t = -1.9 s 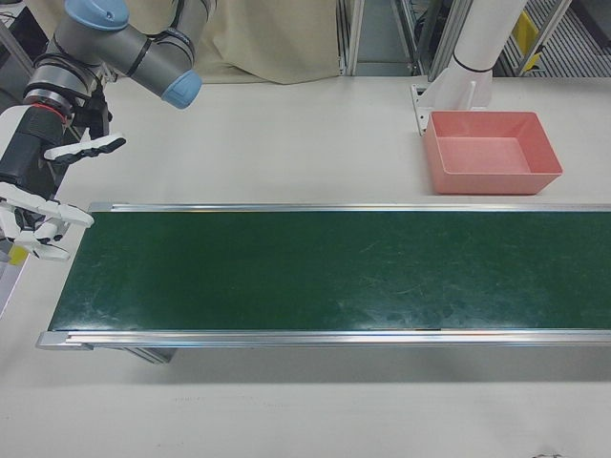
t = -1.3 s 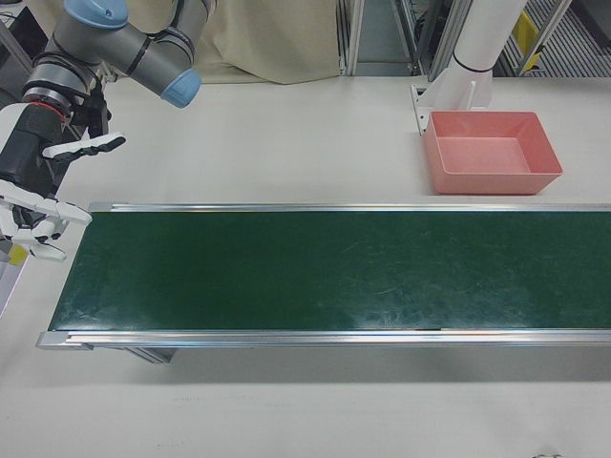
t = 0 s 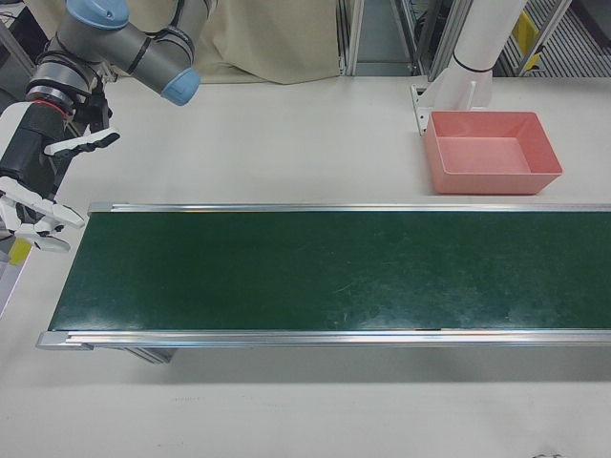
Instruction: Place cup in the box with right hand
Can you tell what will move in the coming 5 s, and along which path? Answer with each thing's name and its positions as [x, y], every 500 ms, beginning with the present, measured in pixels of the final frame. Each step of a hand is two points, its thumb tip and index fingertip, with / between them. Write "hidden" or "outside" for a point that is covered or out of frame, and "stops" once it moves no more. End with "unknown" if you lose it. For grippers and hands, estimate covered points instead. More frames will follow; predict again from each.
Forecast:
white five-fingered robot hand: [118, 135]/[83, 223] [122, 135]/[82, 221] [123, 134]/[82, 219] [124, 133]/[83, 217] [136, 135]/[98, 219] [194, 154]/[170, 235] [253, 173]/[242, 252] [310, 188]/[300, 259] [367, 201]/[356, 264] [424, 215]/[412, 270] [447, 222]/[435, 280]

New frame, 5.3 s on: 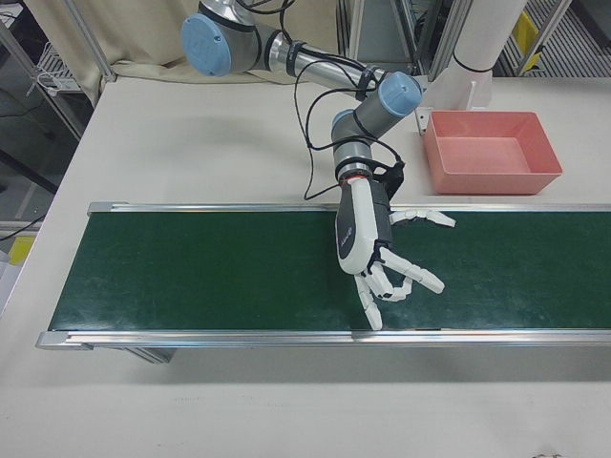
blue plastic cup: hidden hidden hidden hidden hidden hidden hidden [608, 259] [591, 259] [574, 259] [556, 259]
white five-fingered robot hand: [454, 224]/[442, 289] [448, 216]/[437, 299] [443, 208]/[433, 306] [448, 209]/[441, 296] [454, 209]/[449, 288] [464, 211]/[461, 294] [475, 213]/[473, 299] [484, 215]/[484, 303] [481, 215]/[481, 301] stops

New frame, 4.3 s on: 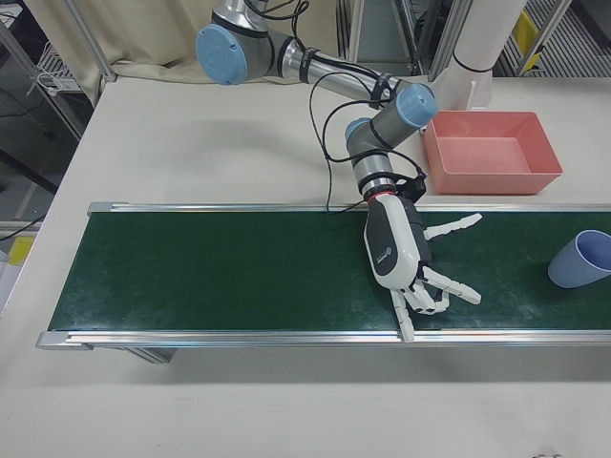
blue plastic cup: [582, 259] [564, 259] [546, 259] [528, 258] [508, 258] [489, 257] [471, 255] [469, 247] [467, 239] [491, 189] [516, 134]
white five-fingered robot hand: [480, 216]/[479, 300] [481, 217]/[480, 300] [482, 218]/[481, 300] [483, 219]/[481, 299] [484, 219]/[483, 299] [486, 219]/[484, 298] [486, 218]/[485, 296] [476, 216]/[484, 286] [465, 214]/[483, 275] [482, 165]/[515, 221] [503, 109]/[547, 161]

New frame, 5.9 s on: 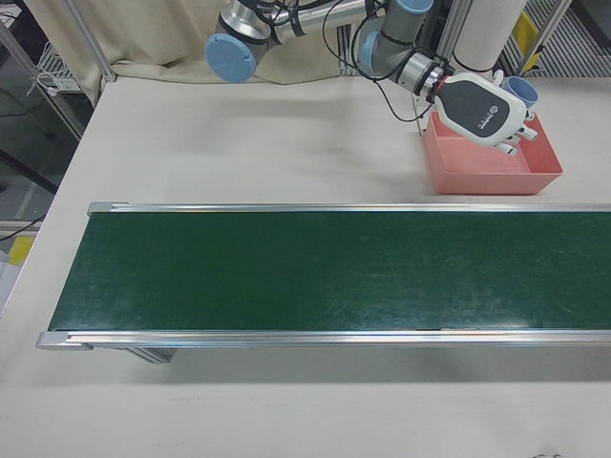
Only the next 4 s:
blue plastic cup: [510, 100] [500, 118] [491, 136] [483, 150] [485, 146] stops
white five-fingered robot hand: [500, 73]/[534, 116] [511, 78]/[533, 121] [521, 83]/[532, 126] [527, 84]/[529, 129] [505, 64]/[519, 121] [459, 41]/[480, 120] [327, 31]/[345, 140] [158, 77]/[174, 159] [17, 114]/[32, 175]

